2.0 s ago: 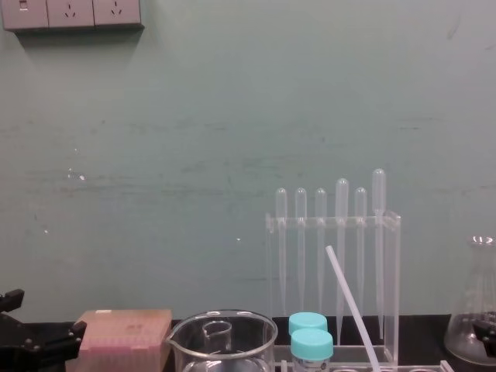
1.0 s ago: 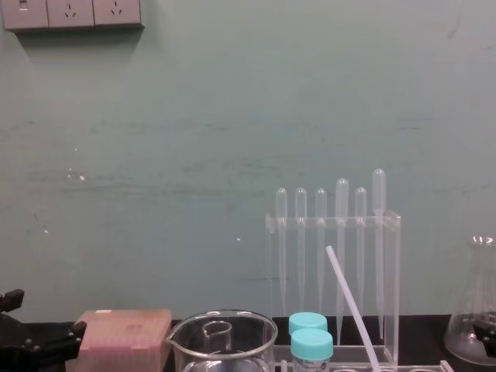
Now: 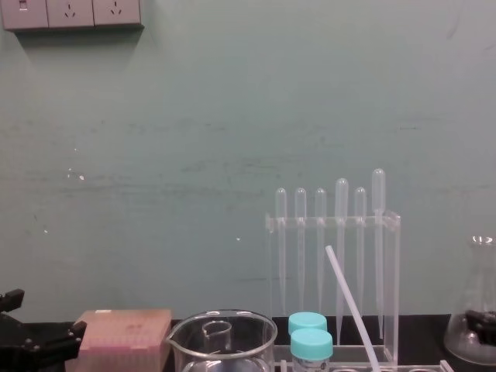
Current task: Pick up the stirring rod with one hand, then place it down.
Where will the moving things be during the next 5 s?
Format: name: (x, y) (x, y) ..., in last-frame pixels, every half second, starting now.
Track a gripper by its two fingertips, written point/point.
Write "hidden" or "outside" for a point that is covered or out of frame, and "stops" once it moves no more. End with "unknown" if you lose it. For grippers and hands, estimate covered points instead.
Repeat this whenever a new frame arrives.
white plastic stirring rod: (363, 332) (363, 332) (363, 332) (363, 332) (363, 332) (363, 332) (363, 332) (355, 289) (381, 194) (398, 125) (401, 134)
right black gripper: (469, 320)/(494, 300) (380, 270)/(422, 261) (317, 287)/(358, 279) (301, 290)/(345, 281) (306, 288)/(345, 281) (318, 285)/(336, 283) (323, 285)/(330, 283) (321, 234)/(328, 229) (358, 131)/(365, 126) (379, 57)/(385, 53) (381, 66)/(387, 62)

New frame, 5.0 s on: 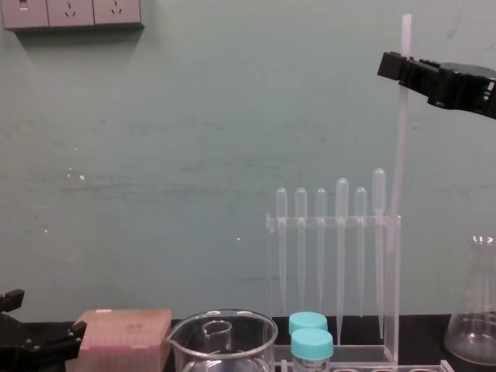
white plastic stirring rod: (401, 134) (396, 138) (392, 143) (389, 148) (388, 155) (389, 158) (389, 209) (388, 257) (379, 275) (379, 300) (379, 314)
right black gripper: (381, 66)/(387, 62) (377, 71)/(383, 67) (372, 76)/(379, 72) (369, 80)/(376, 77) (368, 88)/(374, 84) (368, 91)/(374, 88) (364, 148)/(370, 144) (360, 199)/(367, 194) (351, 220)/(359, 214) (350, 248)/(358, 242) (349, 263)/(357, 257)

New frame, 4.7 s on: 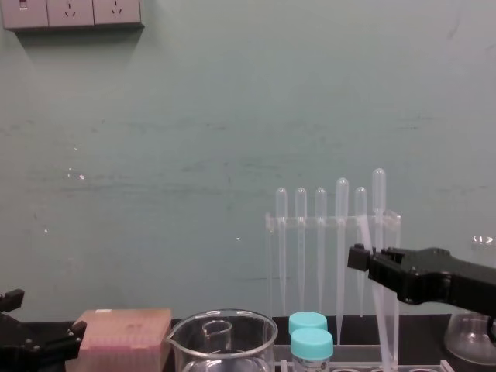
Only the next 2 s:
white plastic stirring rod: (380, 310) (378, 316) (365, 324) (356, 330) (355, 331)
right black gripper: (350, 259)/(358, 253) (348, 267)/(357, 260) (342, 272)/(356, 262) (333, 275)/(361, 259) (409, 269)/(457, 255)

